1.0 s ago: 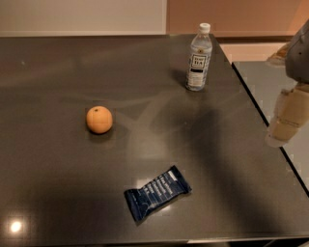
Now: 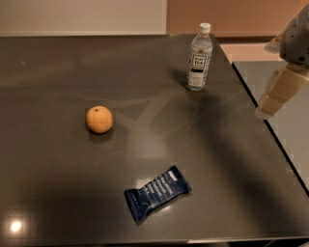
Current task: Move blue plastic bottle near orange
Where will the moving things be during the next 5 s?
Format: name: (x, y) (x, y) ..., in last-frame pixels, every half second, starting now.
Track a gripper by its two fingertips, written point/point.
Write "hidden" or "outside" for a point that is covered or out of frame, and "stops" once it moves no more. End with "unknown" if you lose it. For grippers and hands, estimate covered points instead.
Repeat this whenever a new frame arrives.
clear plastic bottle with white cap: (199, 59) (199, 59) (199, 59) (199, 59) (199, 59) (199, 59) (199, 58) (195, 57) (185, 55) (161, 63) (146, 75)
robot gripper with beige fingers: (261, 115)/(268, 48) (249, 95)/(263, 38) (234, 77)/(254, 33) (218, 73)/(239, 34) (202, 68)/(224, 36) (194, 67)/(209, 39) (192, 61)/(202, 43) (188, 56)/(196, 44) (178, 55)/(187, 40) (154, 65)/(163, 46) (138, 79)/(147, 56)

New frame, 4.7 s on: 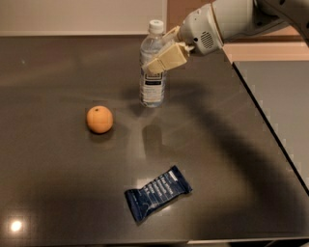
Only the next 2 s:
clear plastic bottle with white cap: (154, 66) (142, 80) (131, 94) (129, 94) (127, 94)
robot gripper with beige fingers: (146, 69)/(154, 48) (135, 84)/(143, 59) (124, 99)/(131, 70) (121, 100)/(129, 72) (119, 102)/(127, 74)

